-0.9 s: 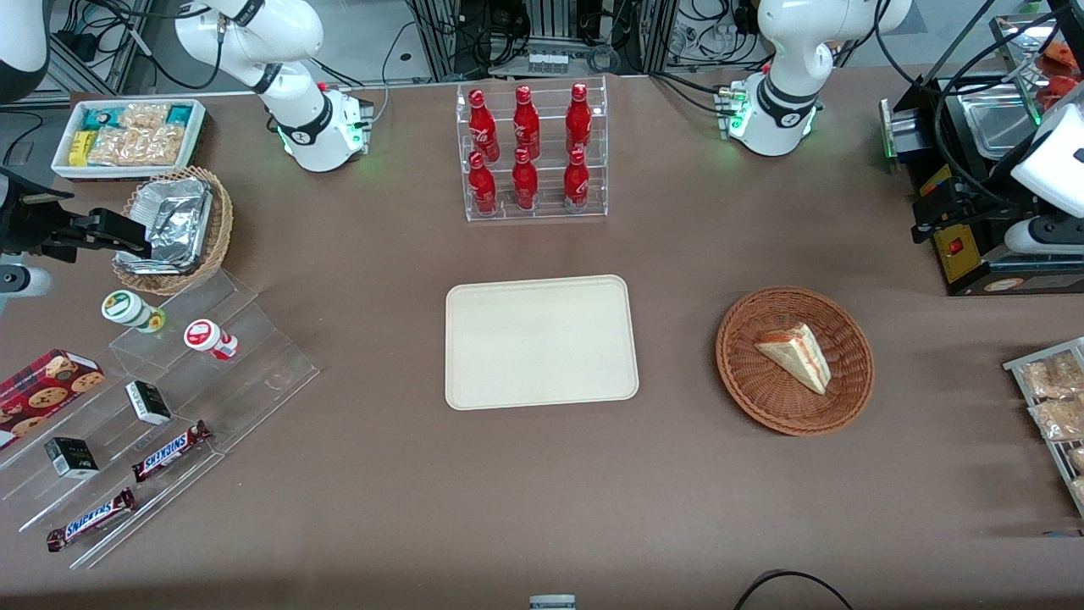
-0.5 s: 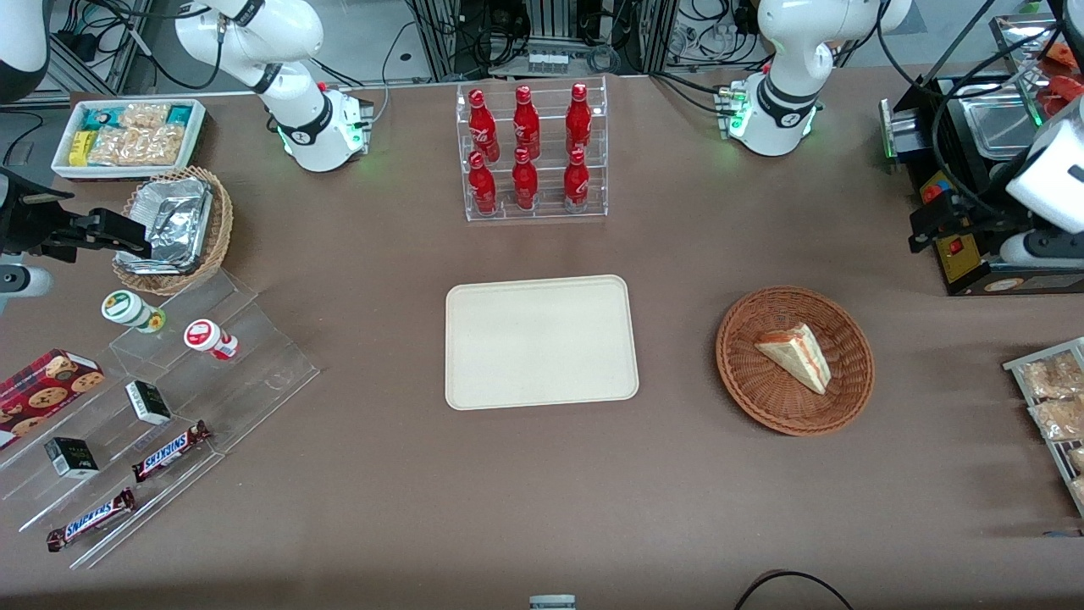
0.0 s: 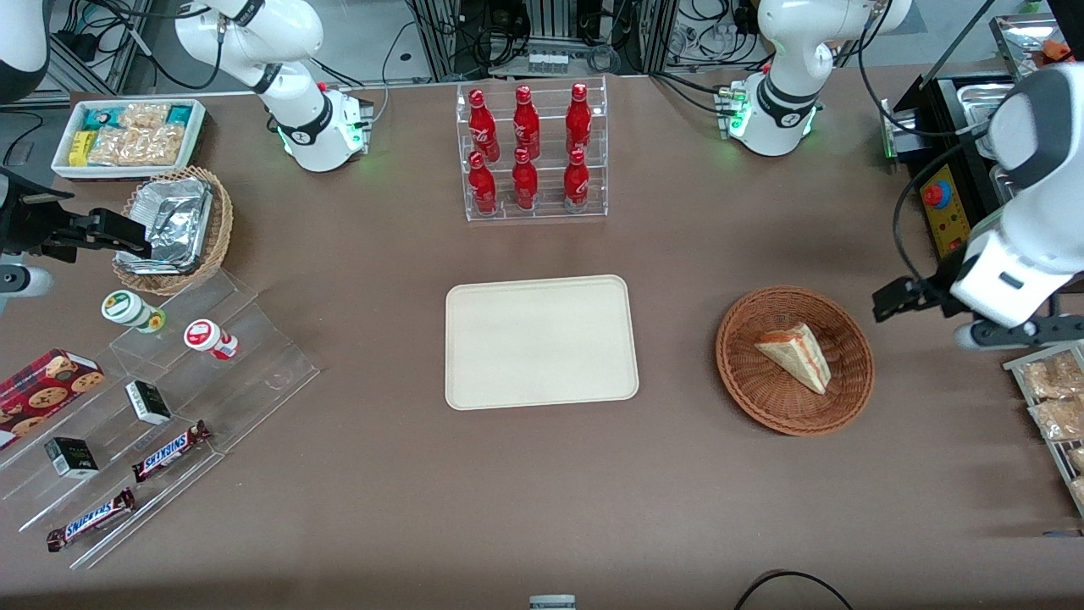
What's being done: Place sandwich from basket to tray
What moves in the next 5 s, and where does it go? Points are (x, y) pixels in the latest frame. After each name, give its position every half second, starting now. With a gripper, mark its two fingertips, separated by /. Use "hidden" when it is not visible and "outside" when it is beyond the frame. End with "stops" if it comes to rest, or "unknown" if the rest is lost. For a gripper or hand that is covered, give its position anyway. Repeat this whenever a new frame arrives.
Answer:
triangular sandwich: (798, 356) (798, 356) (798, 356) (798, 356) (798, 356) (798, 356) (784, 345) (751, 334) (643, 336) (561, 336) (543, 340)
gripper: (877, 318)/(939, 312) (834, 354)/(879, 333) (801, 361)/(836, 334) (793, 354)/(826, 327) (783, 358)/(814, 331) (781, 359)/(804, 338) (792, 352)/(802, 343) (752, 315)/(761, 310) (630, 305)/(639, 303) (554, 309)/(563, 308) (540, 319)/(549, 319)

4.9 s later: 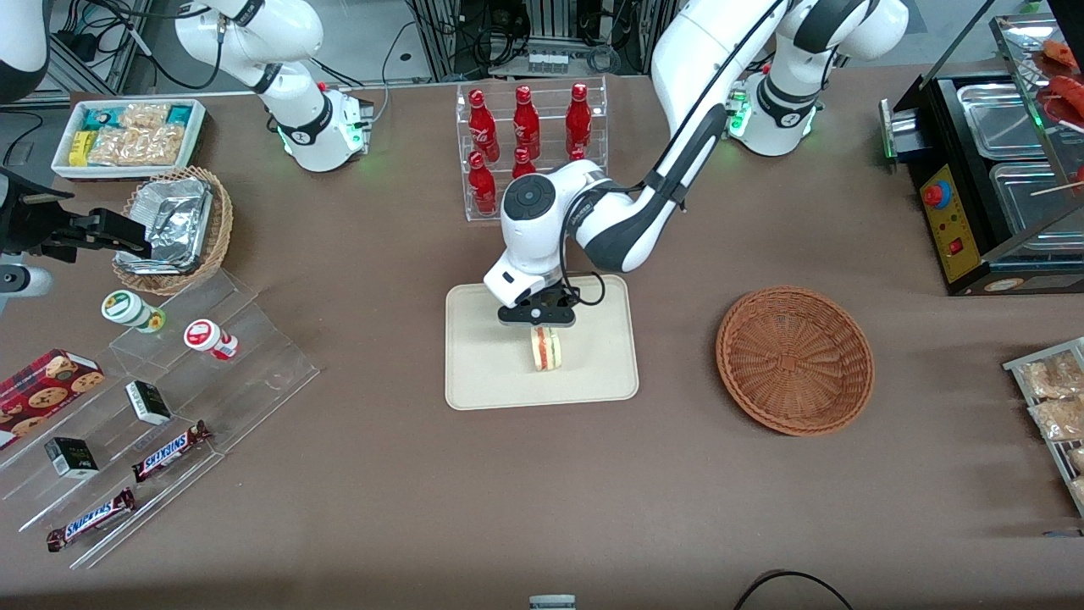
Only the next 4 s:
gripper: (541, 317)/(549, 317) (531, 317)/(540, 317) (526, 318)/(541, 319) (503, 318)/(548, 320) (543, 301)/(596, 295) (632, 290)/(692, 278) (762, 269)/(827, 262) (858, 235)/(925, 233) (878, 241)/(945, 239)

